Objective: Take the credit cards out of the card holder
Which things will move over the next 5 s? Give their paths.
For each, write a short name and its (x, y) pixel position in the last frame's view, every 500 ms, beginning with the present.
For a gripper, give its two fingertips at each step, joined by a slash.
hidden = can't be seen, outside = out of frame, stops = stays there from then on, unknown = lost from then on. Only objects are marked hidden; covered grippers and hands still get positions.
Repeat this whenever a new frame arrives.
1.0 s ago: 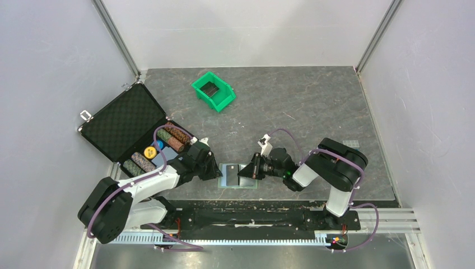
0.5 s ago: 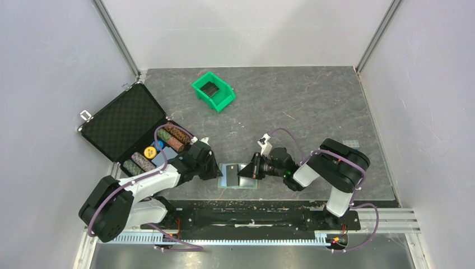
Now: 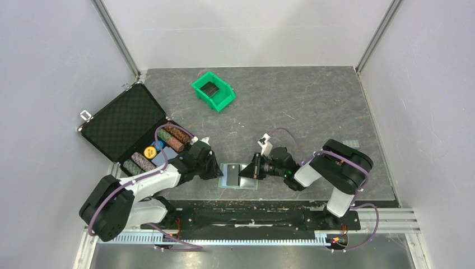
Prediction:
black credit card: (233, 175) (239, 174) (250, 168) (252, 179) (250, 188) (248, 191) (247, 194) (247, 188) (238, 165) (213, 120) (206, 98)
robot's left gripper: (221, 175)/(222, 174) (221, 175)/(222, 174) (218, 176)/(224, 174) (233, 165)/(239, 166) (241, 175)/(244, 178) (242, 181)/(245, 184) (242, 181)/(245, 184) (244, 184)/(244, 184) (239, 158)/(239, 158) (208, 115)/(208, 115) (197, 86)/(197, 86)
robot's right gripper: (239, 174)/(239, 174) (244, 174)/(244, 174) (257, 166)/(257, 166) (258, 178)/(258, 178) (255, 187)/(255, 187) (254, 190)/(254, 190) (253, 190)/(253, 190) (252, 190)/(252, 189) (254, 178)/(261, 166) (258, 168)/(270, 156) (258, 172)/(269, 161)

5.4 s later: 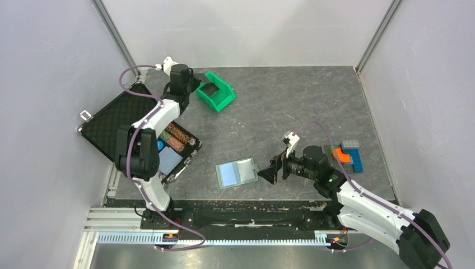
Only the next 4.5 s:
black credit card: (201, 80) (207, 86) (209, 88) stops
robot's left gripper: (197, 77)/(197, 77) (201, 81)/(201, 81) (202, 82)/(202, 82) (201, 83)/(202, 81) (199, 82)/(203, 78) (204, 90)/(210, 85) (212, 148)/(219, 145) (213, 158)/(221, 156) (194, 143)/(209, 148) (185, 142)/(202, 147)
robot's right gripper: (258, 173)/(269, 162) (256, 172)/(268, 161) (256, 172)/(268, 161) (256, 171)/(268, 161) (254, 168)/(267, 158) (255, 170)/(268, 162) (255, 176)/(262, 174) (249, 173)/(257, 170) (267, 146)/(285, 137) (283, 142)/(304, 137)

